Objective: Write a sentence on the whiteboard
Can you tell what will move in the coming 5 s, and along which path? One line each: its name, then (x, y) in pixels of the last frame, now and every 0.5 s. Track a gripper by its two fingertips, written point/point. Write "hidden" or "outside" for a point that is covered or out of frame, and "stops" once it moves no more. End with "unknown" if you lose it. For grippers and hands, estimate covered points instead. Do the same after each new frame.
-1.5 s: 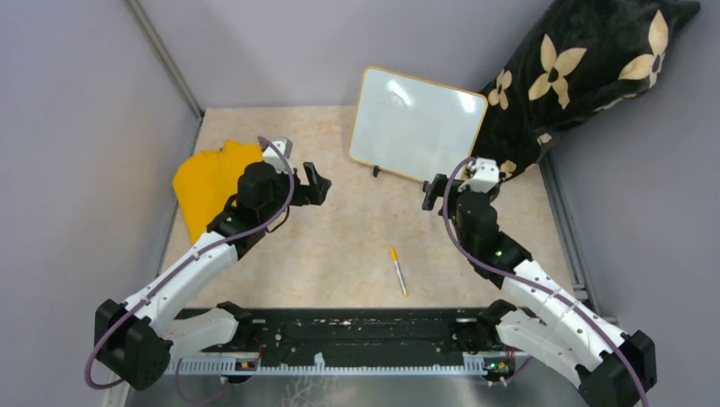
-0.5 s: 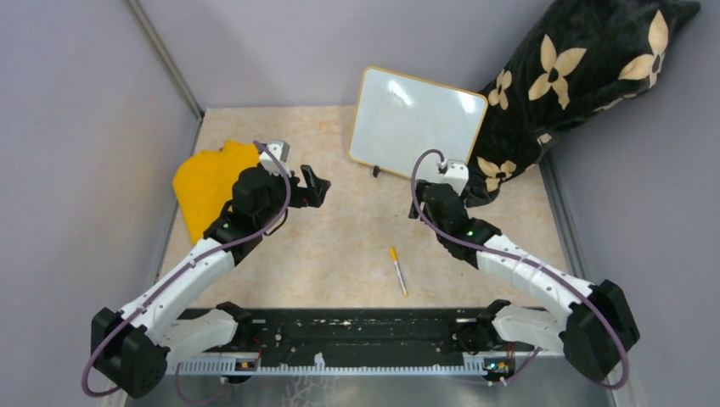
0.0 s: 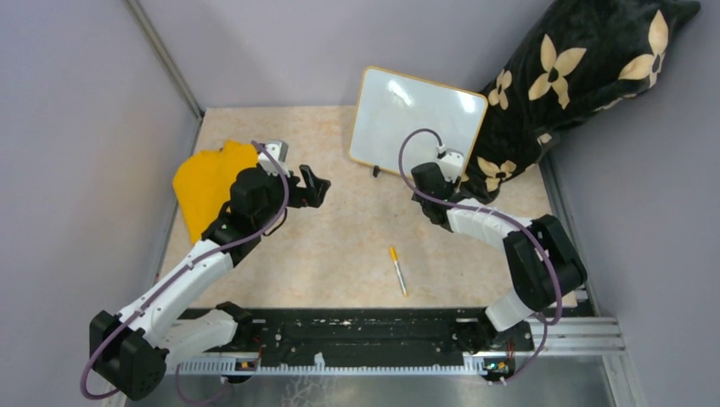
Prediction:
yellow-framed whiteboard: (417, 126) (417, 126) (417, 126) (417, 126) (409, 135) (389, 152) (378, 168) (379, 175) stops
robot's right gripper: (423, 190)/(439, 195) (422, 186)/(434, 190) (423, 186)/(432, 189) (424, 187)/(427, 188) (421, 191)/(425, 192) (411, 208)/(415, 208) (409, 223)/(413, 222) (409, 227)/(413, 226) (409, 227)/(413, 226) (406, 233)/(422, 230) (396, 241)/(415, 235)

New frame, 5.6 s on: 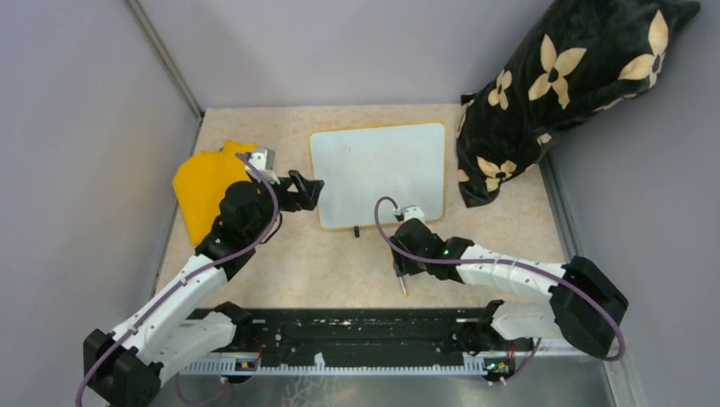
white marker pen: (398, 272) (398, 272) (399, 272) (399, 268) (392, 245) (381, 237) (370, 229) (366, 226) (364, 226) stops
yellow marker cap: (393, 253) hidden hidden hidden (385, 223) (374, 215) (364, 208) (360, 205) (360, 205) (359, 204) (354, 205)
robot's left gripper: (294, 179)/(322, 181) (297, 180)/(324, 183) (297, 180)/(325, 184) (298, 180)/(326, 184) (318, 182)/(340, 193) (355, 194)/(361, 207) (364, 203)/(367, 212) (366, 204)/(367, 209) (367, 204)/(367, 208) (367, 206)/(367, 206) (361, 207)/(361, 207)
robot's right gripper: (394, 266)/(410, 261) (391, 271)/(407, 266) (395, 270)/(404, 267) (398, 269)/(399, 268) (390, 242)/(391, 241) (377, 230)/(379, 229) (367, 223)/(368, 222) (364, 223)/(365, 222) (363, 223)/(364, 222) (362, 223)/(363, 222) (351, 226)/(367, 213)

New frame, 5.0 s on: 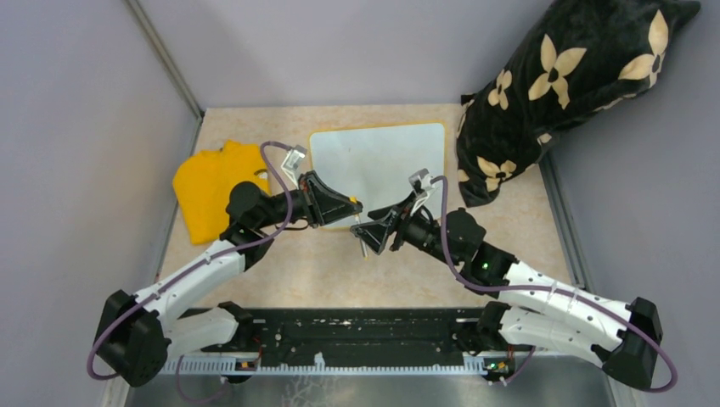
white marker pen: (360, 228) (358, 229) (357, 229) (361, 232) (368, 243) (379, 240) (399, 239) (405, 239) stops
yellow marker cap: (354, 205) (351, 203) (349, 202) (351, 205) (341, 183) (323, 174) hidden (297, 246) (300, 246) stops
robot's left gripper: (362, 207)/(362, 207) (359, 205)/(359, 205) (357, 205)/(357, 205) (357, 204)/(357, 204) (348, 182)/(348, 182) (333, 173)/(333, 173) (304, 214)/(304, 214) (297, 242)/(297, 242) (302, 245)/(304, 245) (301, 246)/(305, 245) (299, 246)/(310, 243)
robot's right gripper: (351, 226)/(367, 213) (345, 225)/(353, 216) (347, 221)/(348, 220) (352, 224)/(353, 223) (359, 235)/(359, 234) (369, 233)/(370, 233) (395, 229)/(397, 229) stops

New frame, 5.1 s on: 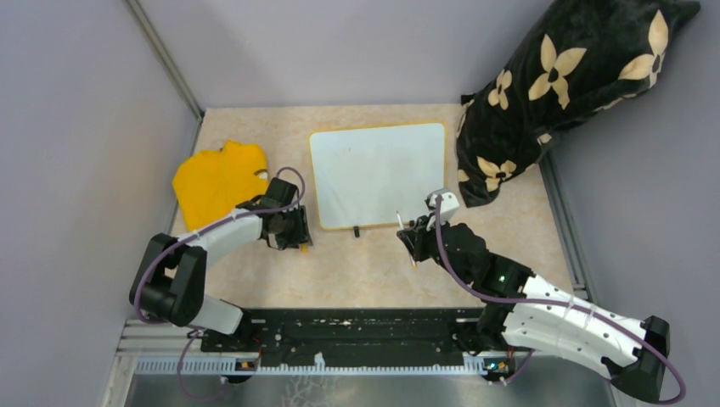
white marker pen: (406, 239) (406, 239) (397, 241) (386, 241) (374, 240) (363, 239) (359, 240) (359, 241) (360, 236) (358, 210) (346, 184)
robot's left gripper: (297, 246)/(311, 243) (286, 226)/(311, 222) (308, 183)/(327, 189) (330, 192)/(341, 201) (342, 204)/(347, 219) (351, 214)/(349, 227) (352, 220)/(350, 228) (352, 223)/(351, 226) (352, 225)/(352, 225) (337, 193)/(337, 193) (321, 169)/(321, 169)
robot's right gripper: (400, 231)/(402, 230) (400, 231)/(402, 231) (390, 233)/(391, 232) (376, 237)/(378, 236) (364, 237)/(365, 236) (354, 234)/(355, 232) (350, 235)/(351, 234) (349, 236)/(350, 235) (347, 239)/(352, 233) (350, 223)/(363, 203) (363, 202)/(365, 186)

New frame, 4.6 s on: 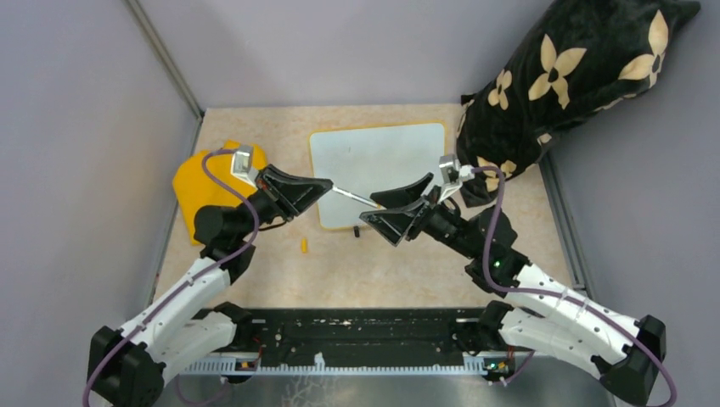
white marker pen: (354, 197) (343, 179) (334, 180) (341, 178) (342, 178) stops
robot's left gripper: (331, 182)/(331, 182) (318, 167)/(318, 167) (307, 169)/(307, 169) (314, 166)/(314, 166) (314, 166)/(314, 166) (317, 168)/(317, 168) stops
robot's right gripper: (361, 211)/(370, 194) (361, 202)/(362, 186) (372, 205)/(375, 187) (348, 194)/(352, 181) (344, 183)/(345, 176) stops

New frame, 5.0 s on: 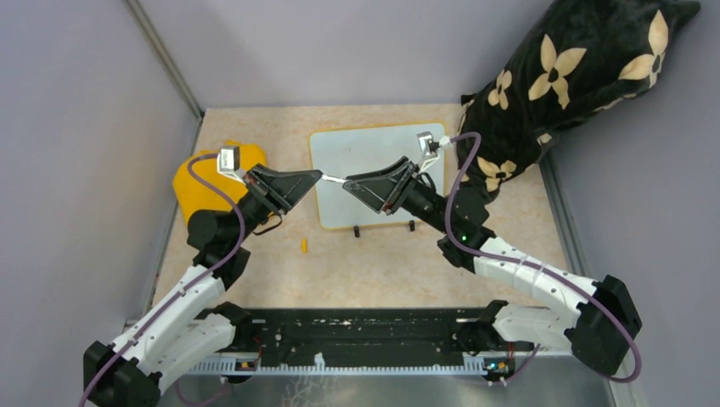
white marker pen: (347, 181) (347, 182) (349, 185) (349, 181) (349, 181) (350, 183) (349, 183) (349, 182) (348, 181) (382, 183) (403, 195)
robot's left gripper: (319, 170)/(319, 170) (320, 172)/(320, 172) (324, 173)/(324, 173) (324, 170)/(324, 170) (322, 169)/(322, 169) (323, 172)/(323, 172) (323, 171)/(323, 171) (323, 172)/(323, 172) (324, 173)/(323, 174) (299, 169)/(311, 174) (284, 171)/(312, 178)
robot's right gripper: (344, 181)/(346, 177) (346, 182)/(347, 177) (346, 181)/(347, 177) (344, 184)/(346, 179) (344, 183)/(346, 179) (342, 182)/(344, 178) (341, 180)/(342, 178) (341, 178)/(341, 177) (342, 179)/(343, 178) (383, 179)/(385, 178) (414, 195)/(417, 194)

